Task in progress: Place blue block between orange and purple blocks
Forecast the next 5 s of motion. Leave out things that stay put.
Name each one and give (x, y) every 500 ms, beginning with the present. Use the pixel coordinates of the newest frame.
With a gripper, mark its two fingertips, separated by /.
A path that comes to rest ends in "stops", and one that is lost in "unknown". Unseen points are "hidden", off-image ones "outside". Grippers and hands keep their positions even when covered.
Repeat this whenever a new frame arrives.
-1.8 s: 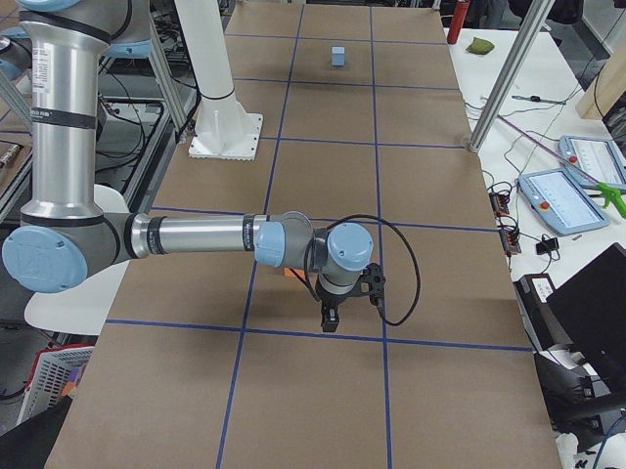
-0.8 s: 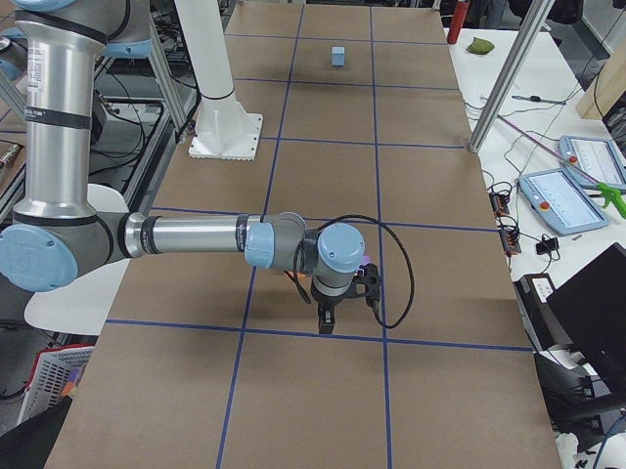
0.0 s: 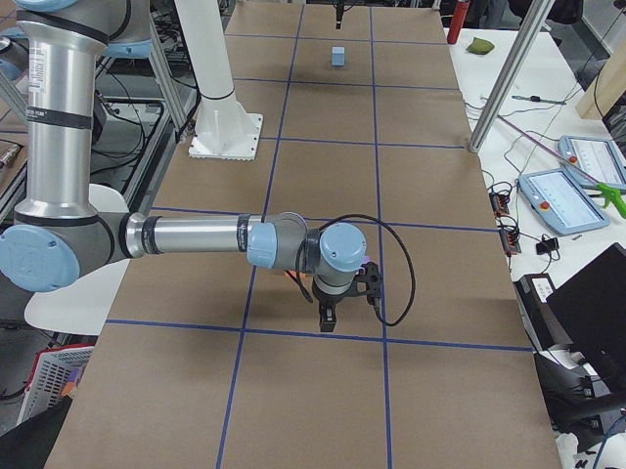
light blue block: (337, 56) (337, 56) (337, 56) (337, 56) (337, 56) (337, 66) (335, 95) (333, 132) (331, 155) (328, 162) (326, 169)
robot's left gripper: (336, 22)/(335, 29) (336, 35)/(336, 43) (336, 44)/(335, 53) (338, 51)/(337, 60) (338, 58)/(337, 64) (340, 62)/(340, 69) (333, 96)/(333, 103) (336, 134)/(337, 144) (330, 160)/(331, 170) (326, 165)/(327, 175) (326, 160)/(326, 176)
robot's right gripper: (323, 289)/(324, 323) (324, 286)/(326, 320) (324, 284)/(326, 318) (324, 281)/(327, 315) (328, 275)/(332, 308) (327, 268)/(331, 301) (327, 263)/(332, 296) (326, 259)/(330, 292) (324, 256)/(328, 288) (324, 254)/(328, 287) (325, 251)/(330, 283)

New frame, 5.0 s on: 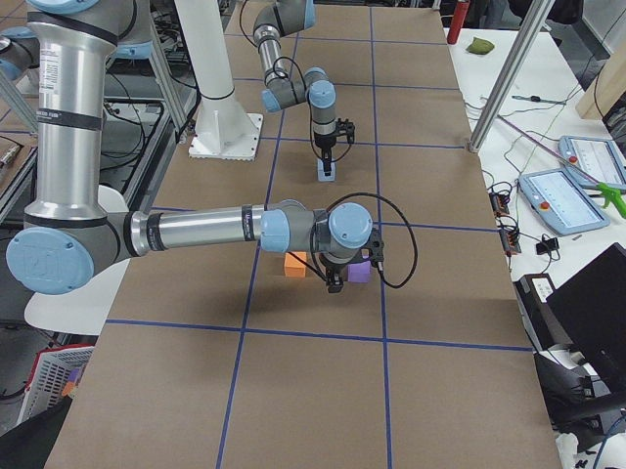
light blue block: (326, 169) hidden hidden (326, 169) (326, 169) (326, 169) (326, 169) (326, 169) (328, 183) (333, 215) (328, 245)
robot's left gripper: (326, 159)/(327, 176) (331, 130)/(333, 145) (340, 91)/(342, 102) (343, 73)/(344, 83) stops
robot's right gripper: (326, 250)/(330, 283) (337, 232)/(342, 263) (345, 190)/(348, 215) (334, 159)/(337, 178) (333, 152)/(334, 171) (331, 155)/(331, 173) (328, 160)/(328, 178) (326, 165)/(327, 181) (328, 162)/(328, 174) (335, 199)/(334, 213) (328, 244)/(325, 260)

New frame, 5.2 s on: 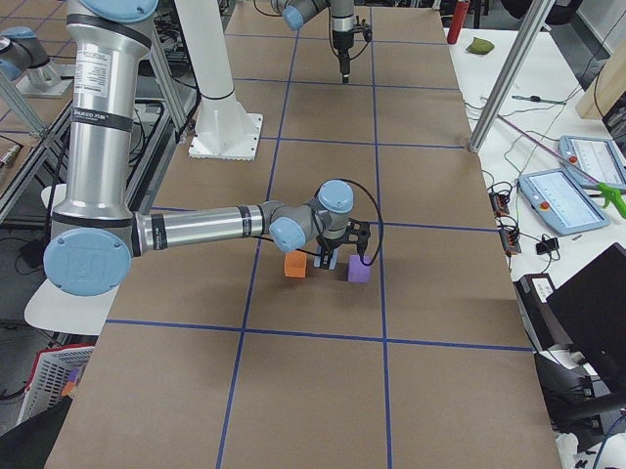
robot's left gripper: (341, 74)/(344, 84) (341, 74)/(343, 84) (341, 74)/(343, 84) (341, 74)/(343, 84) (341, 74)/(344, 84) (341, 74)/(344, 84) (341, 74)/(343, 84) (341, 74)/(343, 84) (341, 74)/(343, 84) (342, 72)/(344, 82) (347, 51)/(347, 62)
robot's right gripper: (328, 250)/(325, 267) (328, 261)/(326, 277) (326, 262)/(325, 277) (328, 259)/(328, 274) (330, 256)/(330, 272) (331, 258)/(331, 273) (331, 259)/(331, 274) (331, 256)/(331, 277) (332, 247)/(332, 271) (333, 238)/(331, 265) (340, 251)/(339, 282)

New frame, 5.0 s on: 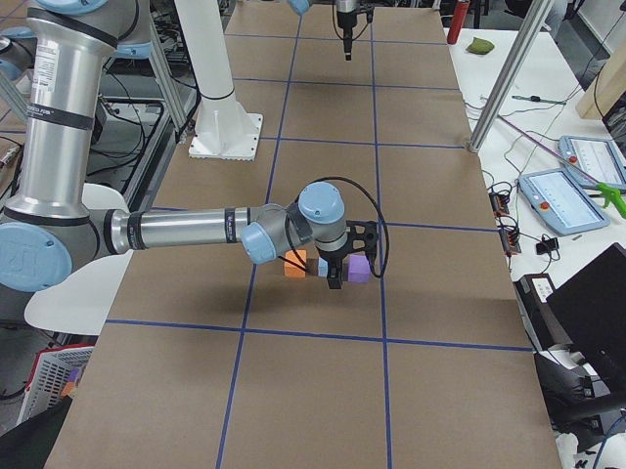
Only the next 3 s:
robot's left gripper: (348, 48)/(346, 59) (356, 8)/(350, 19) outside/(351, 5) outside/(345, 6) outside stops
robot's right gripper: (341, 252)/(340, 283) (354, 257)/(355, 290) (354, 268)/(356, 302) (350, 270)/(353, 303) (350, 267)/(354, 300) (349, 267)/(353, 299) (346, 273)/(349, 305)

